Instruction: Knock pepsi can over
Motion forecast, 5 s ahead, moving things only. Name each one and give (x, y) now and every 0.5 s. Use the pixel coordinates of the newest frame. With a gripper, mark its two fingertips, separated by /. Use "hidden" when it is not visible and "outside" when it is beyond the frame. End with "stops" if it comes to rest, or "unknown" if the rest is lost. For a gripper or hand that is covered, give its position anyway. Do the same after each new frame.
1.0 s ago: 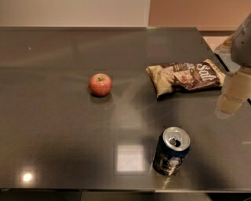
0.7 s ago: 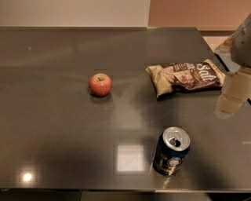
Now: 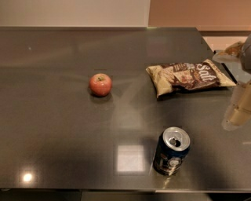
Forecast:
blue pepsi can: (171, 151) (171, 151) (171, 151) (171, 151) (171, 151) (171, 151) (171, 151) (170, 148) (167, 141) (172, 119) (181, 112)
robot gripper: (214, 58)/(227, 128) (213, 69)/(234, 144) (209, 79)/(235, 159) (201, 89)/(229, 170) (189, 97)/(212, 175) (179, 102)/(201, 181) (169, 106)/(191, 185) (162, 114)/(176, 171) (160, 119)/(166, 155) (165, 103)/(168, 131) (174, 98)/(177, 123)

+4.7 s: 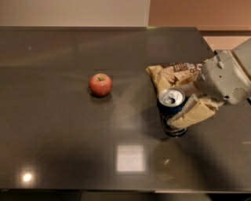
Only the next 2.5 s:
blue pepsi can: (173, 112) (185, 111) (196, 111) (206, 111) (211, 117) (209, 119)
robot gripper: (166, 97)/(169, 124) (178, 99)/(181, 122) (190, 100)/(193, 121) (199, 102)/(204, 122) (202, 108)/(209, 129) (199, 109)/(207, 133)

